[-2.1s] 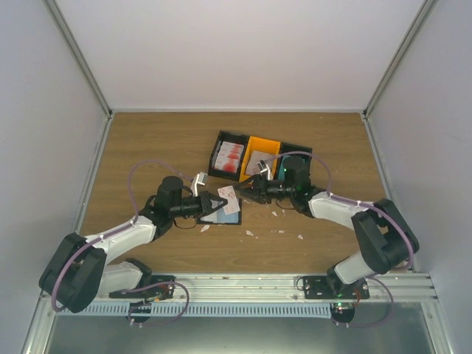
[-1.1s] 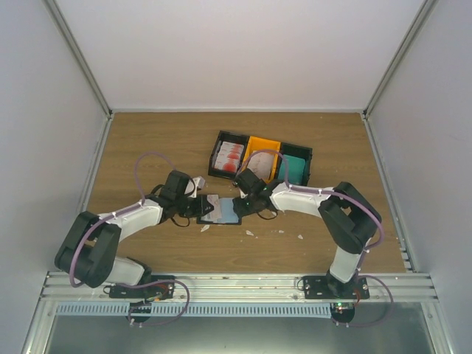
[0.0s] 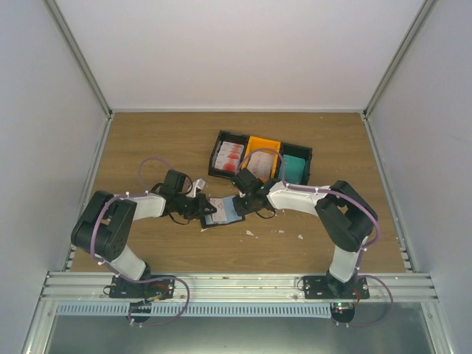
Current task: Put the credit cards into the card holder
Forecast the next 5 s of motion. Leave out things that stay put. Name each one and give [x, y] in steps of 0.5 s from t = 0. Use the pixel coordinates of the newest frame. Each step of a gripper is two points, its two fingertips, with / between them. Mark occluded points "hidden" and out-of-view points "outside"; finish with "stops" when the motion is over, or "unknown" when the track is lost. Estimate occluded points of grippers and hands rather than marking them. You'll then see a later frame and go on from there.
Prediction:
white card with pink pattern: [218, 210] [217, 213] [218, 214] [219, 212] [219, 211] [221, 212] [222, 211] [225, 210] [228, 210] stops
robot's left gripper: [216, 211]/[216, 211] [215, 213]/[215, 213] [215, 216]/[215, 215] [216, 214]/[217, 214] [216, 213]/[217, 213] [220, 214]/[220, 214] [219, 212]/[220, 212] [224, 213]/[224, 213] [227, 212]/[228, 212] [228, 214]/[231, 213] [223, 217]/[230, 214]

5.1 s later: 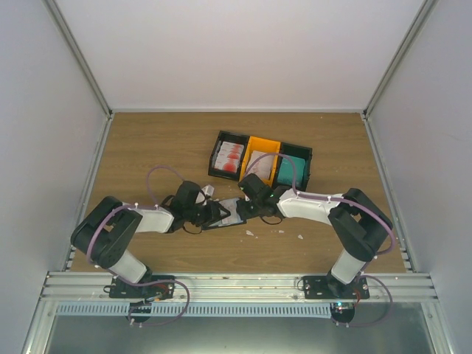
white card with pink pattern: [229, 211] [232, 211] [232, 211] [231, 211] [232, 211] [232, 211] [232, 210] [231, 209] [229, 209] [219, 212] [216, 213]
robot's left gripper: [223, 217]/[230, 213] [227, 216]/[232, 214] [223, 215]/[234, 213] [221, 216]/[225, 215] [223, 216]/[224, 216] [224, 216]/[225, 216] [224, 216]/[225, 216] [225, 217]/[225, 216] [225, 216]/[226, 216] [215, 209]/[218, 208] [206, 203]/[212, 201]
robot's right gripper: [237, 211]/[248, 208] [234, 213]/[244, 210] [235, 208]/[248, 205] [236, 207]/[247, 204] [234, 208]/[242, 206] [234, 211]/[242, 209] [234, 212]/[240, 210] [231, 211]/[236, 212] [230, 210]/[235, 211] [223, 209]/[229, 209] [214, 214]/[222, 214]

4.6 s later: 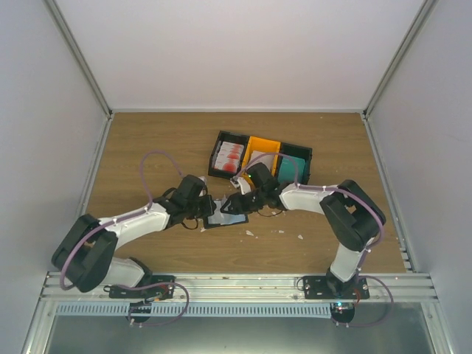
robot's left gripper: [212, 206]/[216, 206] [206, 203]/[211, 202] [200, 199]/[212, 196] [205, 192]/[217, 188] [212, 183]/[223, 179] [220, 178]/[228, 175] stops
robot's right gripper: [221, 211]/[228, 210] [214, 215]/[222, 214] [232, 170]/[242, 166] [259, 153]/[272, 149] [256, 158]/[267, 153] [254, 165]/[262, 159] [255, 169]/[259, 165] [254, 173]/[257, 169] stops

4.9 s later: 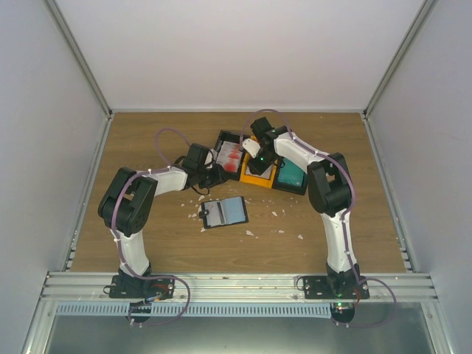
white card with pink pattern: [260, 164] [260, 164] [260, 164] [260, 164] [260, 164] [260, 164] [260, 164] [259, 164] [253, 170] [244, 182] [234, 194]
robot's left gripper: [222, 179]/[229, 177] [222, 180]/[229, 177] [222, 180]/[229, 177] [222, 180]/[229, 177] [222, 179]/[229, 177] [222, 179]/[229, 177] [222, 179]/[229, 177] [221, 179]/[229, 176] [220, 171]/[228, 168] [216, 185]/[227, 182] [224, 192]/[229, 188]
robot's right gripper: [252, 173]/[258, 167] [252, 174]/[258, 168] [253, 176]/[257, 172] [252, 178]/[257, 172] [249, 179]/[254, 174] [249, 169]/[257, 160] [252, 179]/[257, 175] [256, 170]/[256, 170] [255, 159]/[255, 159] [239, 185]/[239, 185] [234, 192]/[234, 193]

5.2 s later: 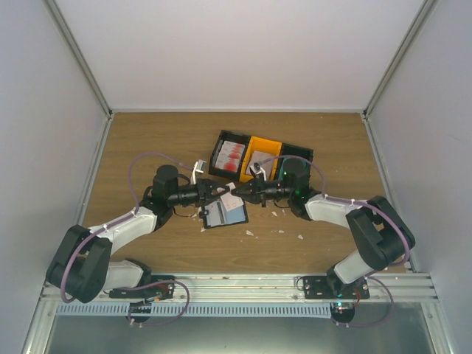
white card with pink pattern: [231, 197] [232, 199] [232, 204] [229, 206] [227, 208] [225, 210] [222, 210] stops
robot's left gripper: [227, 191]/[228, 189] [228, 190]/[228, 190] [210, 205]/[218, 200] [201, 222]/[207, 219] [202, 221]/[206, 219] [203, 221]/[205, 219] [204, 220]/[206, 219] [207, 221]/[209, 220] stops
robot's right gripper: [232, 193]/[232, 193] [232, 195]/[232, 195] [235, 201]/[235, 202] [230, 203]/[231, 203] [228, 206]/[228, 206] [226, 207]/[227, 207] [223, 209]/[224, 209] [221, 209]/[221, 209] [221, 209]/[221, 209] [223, 199]/[233, 200] [219, 206]/[231, 203]

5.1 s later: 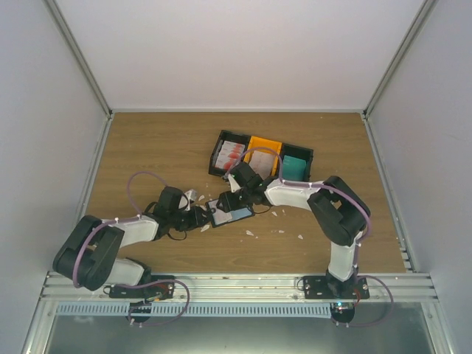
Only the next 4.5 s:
robot's left gripper: [207, 220]/[212, 218] [209, 219]/[213, 217] [198, 211]/[210, 208] [202, 200]/[216, 197] [211, 196]/[223, 193] [219, 195]/[230, 191] [240, 190]/[248, 188] [248, 191]/[254, 190] stops
robot's right gripper: [217, 207]/[229, 204] [216, 211]/[227, 207] [242, 177]/[258, 173] [284, 161]/[293, 159] [285, 173]/[290, 172] [274, 173]/[282, 170] [274, 177]/[282, 173] [275, 179]/[282, 175] [274, 181]/[281, 178] [271, 186]/[279, 183]

